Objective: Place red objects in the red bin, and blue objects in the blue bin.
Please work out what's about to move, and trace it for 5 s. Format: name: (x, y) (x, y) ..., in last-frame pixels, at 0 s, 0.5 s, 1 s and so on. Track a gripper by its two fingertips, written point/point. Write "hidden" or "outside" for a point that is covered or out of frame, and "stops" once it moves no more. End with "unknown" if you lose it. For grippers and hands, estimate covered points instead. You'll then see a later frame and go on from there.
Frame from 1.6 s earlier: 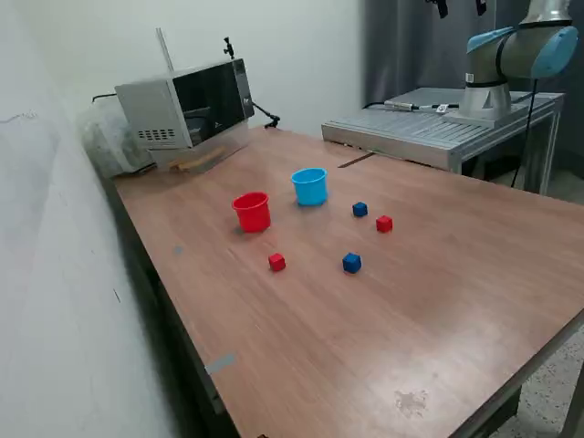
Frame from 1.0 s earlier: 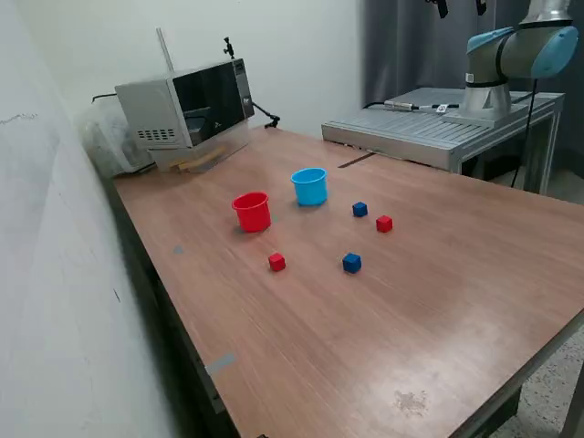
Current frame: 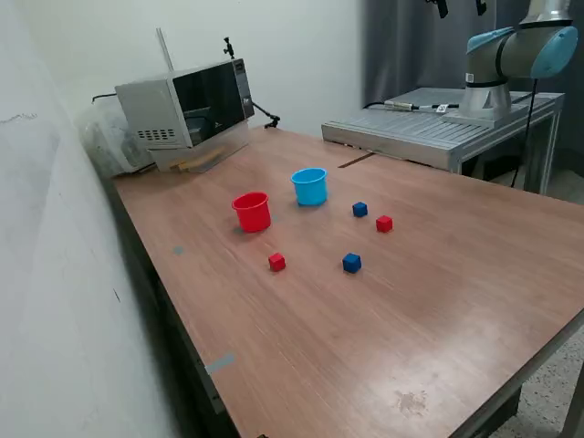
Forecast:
gripper: (445, 16)/(480, 14) (445, 16)/(480, 14) (445, 16)/(480, 14) (445, 16)/(480, 14) (437, 18)/(472, 16) (431, 29)/(471, 28) (429, 43)/(478, 43) (413, 102)/(465, 107) (379, 170)/(428, 183) (316, 196)/(351, 214) (288, 208)/(312, 227)

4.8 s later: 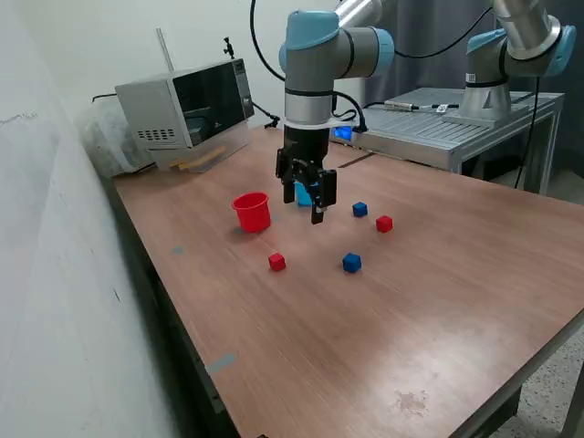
red cube: (276, 262) (276, 262) (276, 262) (276, 262) (276, 262) (276, 262) (276, 262) (276, 262) (276, 261) (275, 250) (266, 220)
gripper: (291, 201)/(318, 221) (290, 218)/(314, 239) (291, 234)/(316, 256) (280, 235)/(302, 257) (273, 237)/(293, 259) (273, 243)/(294, 266) (268, 246)/(289, 269) (263, 246)/(282, 269) (273, 264)/(273, 264) (277, 265)/(277, 265) (266, 211)/(266, 211)

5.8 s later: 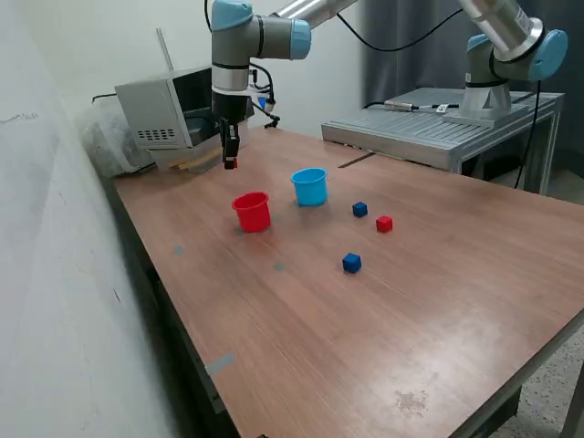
red cube: (231, 162) (245, 176) (255, 187) hidden hidden hidden hidden hidden hidden hidden hidden
gripper: (228, 164)/(228, 164) (245, 179)/(245, 179) (254, 189)/(254, 189) (255, 192)/(255, 192) (252, 177)/(261, 196) (282, 148)/(298, 165) (348, 160)/(375, 176) (409, 188)/(453, 203) (425, 208)/(475, 225) (393, 227)/(434, 246) (357, 224)/(391, 243)

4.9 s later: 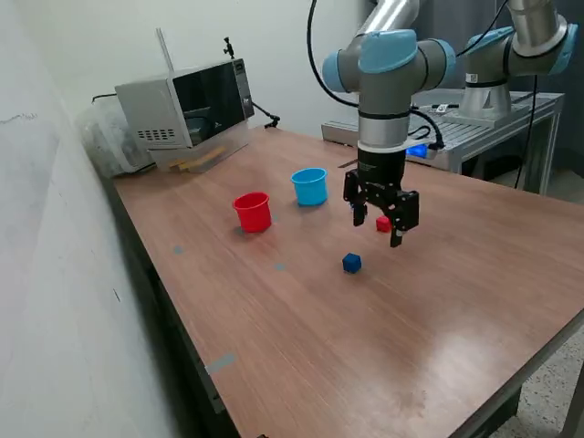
blue cube: (351, 263) (351, 263) (351, 263) (351, 263) (351, 263) (351, 263) (351, 263) (351, 263) (351, 263) (351, 263) (330, 230)
gripper: (361, 224)/(396, 244) (353, 229)/(385, 248) (354, 236)/(386, 256) (351, 245)/(383, 266) (347, 249)/(378, 271) (335, 248)/(363, 269) (333, 248)/(361, 269) (336, 250)/(366, 270) (336, 251)/(370, 269) (347, 260)/(361, 267) (355, 266)/(355, 266)

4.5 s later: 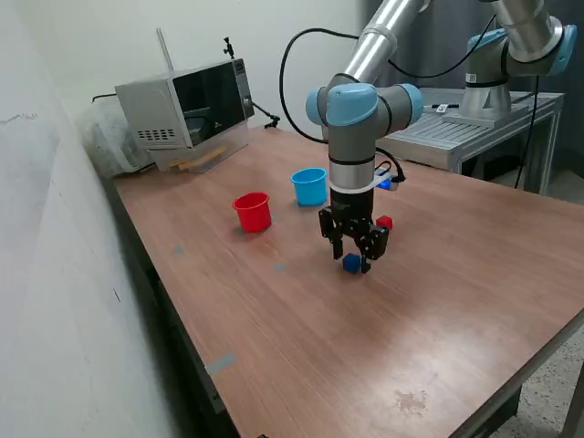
blue cube: (351, 263) (330, 230) (309, 196) (288, 163) (300, 161) (311, 159) (318, 159) (322, 160) hidden hidden hidden
gripper: (347, 260)/(361, 267) (355, 266)/(355, 266) (340, 218)/(340, 218) (289, 165)/(289, 165) (295, 155)/(295, 155) (314, 158)/(314, 158) (320, 159)/(320, 159) (323, 161)/(323, 161) (305, 147)/(320, 159) (311, 140)/(327, 152) (337, 137)/(360, 148)

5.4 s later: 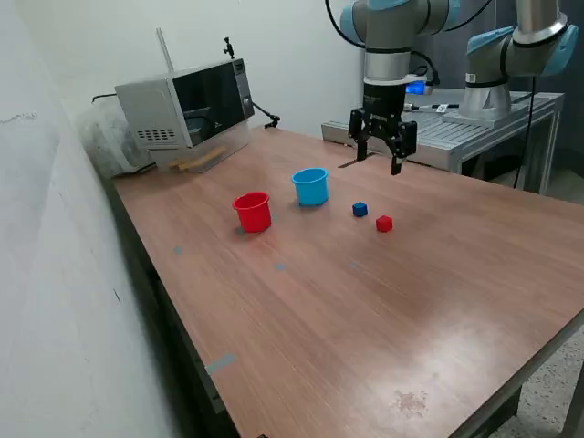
gripper: (363, 158)/(394, 171) (385, 190)/(420, 205) (374, 197)/(405, 211) (368, 198)/(397, 212) (370, 200)/(399, 214) (374, 202)/(403, 216) (380, 205)/(410, 219) (386, 208)/(418, 222) (387, 212)/(420, 226) (378, 213)/(410, 228) (372, 212)/(402, 227)

